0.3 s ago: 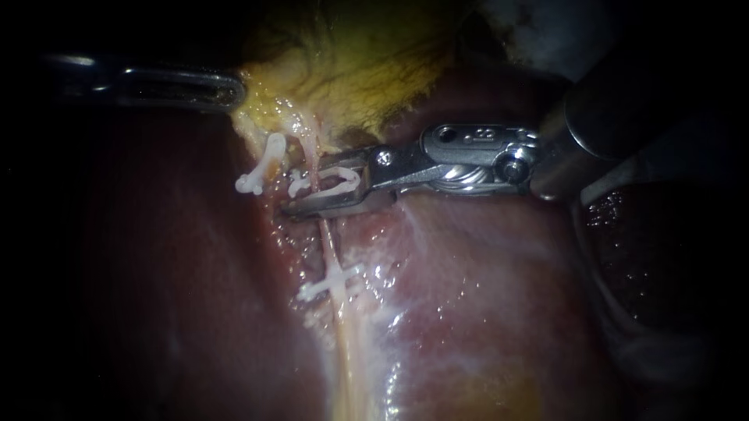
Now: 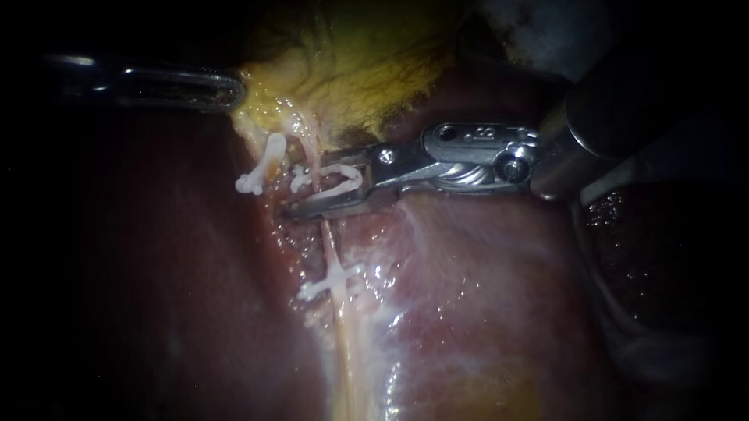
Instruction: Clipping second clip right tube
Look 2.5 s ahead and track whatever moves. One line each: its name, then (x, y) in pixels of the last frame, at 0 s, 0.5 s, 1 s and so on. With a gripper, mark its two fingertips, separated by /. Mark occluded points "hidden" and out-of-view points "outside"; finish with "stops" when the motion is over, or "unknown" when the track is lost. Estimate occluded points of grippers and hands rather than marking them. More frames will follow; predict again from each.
white surgical clip: (324, 189) (317, 206) (311, 233) (308, 258) (306, 253) (302, 249)
right gripper: (295, 175)/(282, 212) (282, 194)/(280, 232) (273, 222)/(279, 263) (267, 251)/(279, 288) (263, 254)/(273, 281) (259, 255)/(263, 271)

